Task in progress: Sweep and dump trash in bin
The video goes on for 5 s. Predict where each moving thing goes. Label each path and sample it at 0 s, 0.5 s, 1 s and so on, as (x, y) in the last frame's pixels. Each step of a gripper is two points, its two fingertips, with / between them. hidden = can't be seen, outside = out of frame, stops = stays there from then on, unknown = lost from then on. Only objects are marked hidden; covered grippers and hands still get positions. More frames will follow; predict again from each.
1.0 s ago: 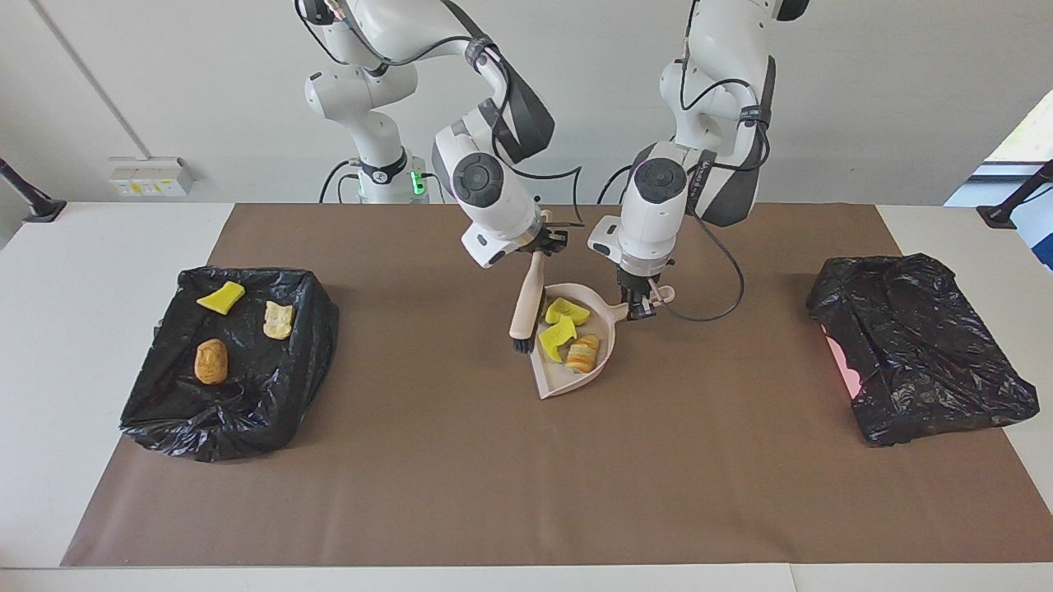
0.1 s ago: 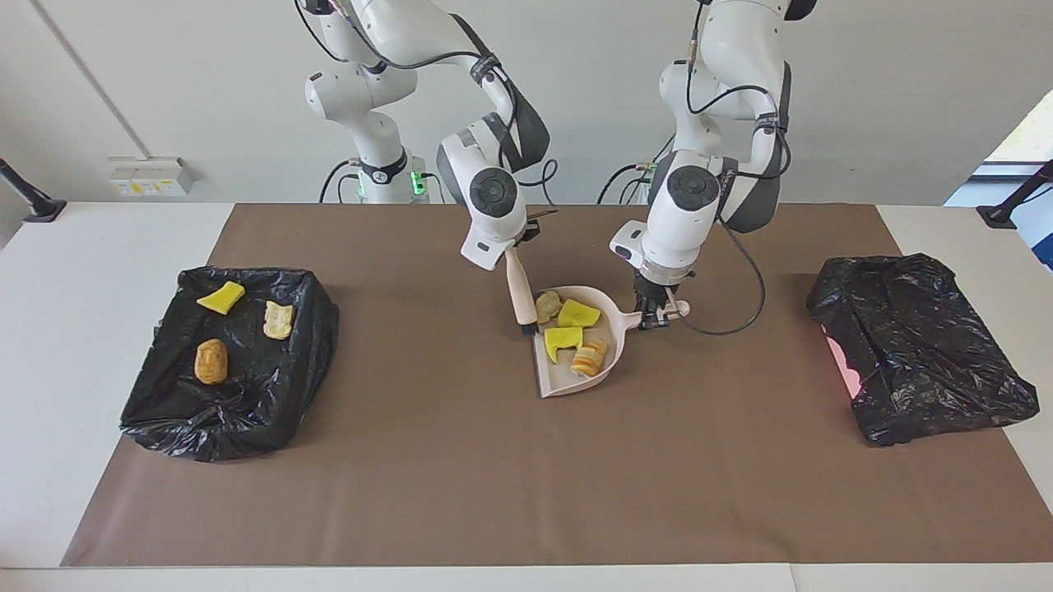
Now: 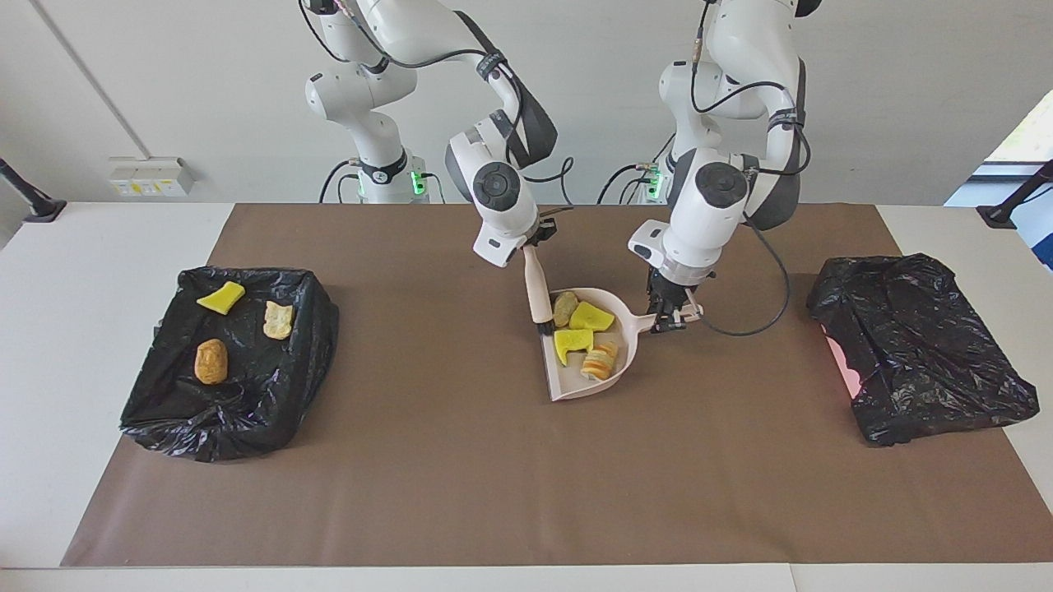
beige hand brush: (536, 288) (518, 268) (525, 250) stops
pink dustpan: (594, 340) (663, 333) (775, 318) (894, 292) (960, 276) (983, 270) (999, 266) (1010, 261) (1010, 254) (939, 285) (858, 319)
yellow sponge chunk: (591, 316) (658, 306) (761, 291) (872, 265) (937, 251) (960, 245) (940, 256) (922, 266) (915, 273) hidden (915, 273)
notched yellow sponge piece: (571, 342) (643, 333) (761, 321) (883, 295) (949, 281) (965, 275) (940, 292) (923, 305) (928, 306) hidden (928, 306)
striped orange croissant: (599, 360) (676, 353) (799, 337) (926, 307) (995, 289) (1014, 282) (981, 309) (957, 328) stops
small tan pastry: (564, 307) (626, 300) (728, 289) (840, 266) (903, 256) (921, 254) (895, 276) (877, 293) (877, 293) hidden hidden
robot's left gripper: (650, 318)/(655, 332) (714, 307)/(720, 321) (834, 273)/(847, 286) (935, 242)/(952, 253) (1013, 220)/(1032, 229) (1048, 205)/outside outside outside outside (1021, 208)/(1040, 218) (893, 249)/(912, 258)
robot's right gripper: (521, 246)/(532, 243) (516, 229)/(528, 227) (519, 203)/(530, 202) (514, 209)/(525, 208) (518, 216)/(528, 215) (518, 226)/(543, 225) (482, 269)/(527, 268) (400, 287)/(451, 291) (330, 237)/(385, 243) (269, 195)/(328, 202) (217, 171)/(275, 181)

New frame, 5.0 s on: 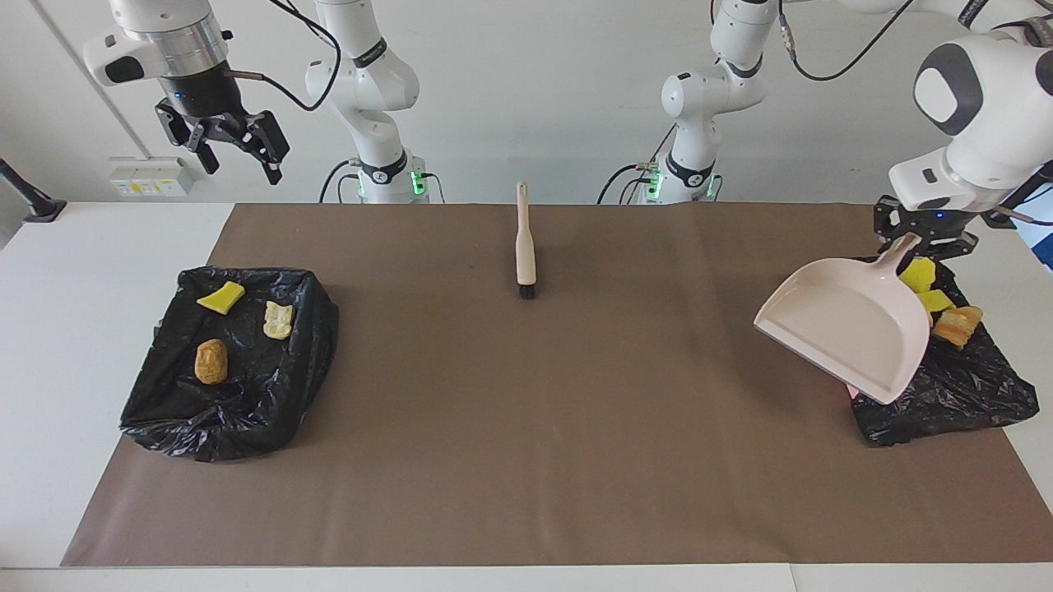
pink dustpan: (847, 322) (734, 366) (634, 397) (573, 409) (545, 412) (535, 411) stops
robot's left gripper: (881, 251)/(900, 260) (746, 290)/(764, 296) (627, 331)/(644, 334) (562, 336)/(578, 338) (528, 350)/(544, 350) (526, 355)/(559, 355) (584, 350)/(636, 353) (702, 298)/(761, 305) (750, 261)/(812, 270) (805, 229)/(867, 236) (808, 225)/(871, 234)
robot's right gripper: (216, 171)/(274, 181) (207, 185)/(267, 192) (201, 188)/(261, 194) (210, 190)/(269, 195) (224, 178)/(283, 183) stops

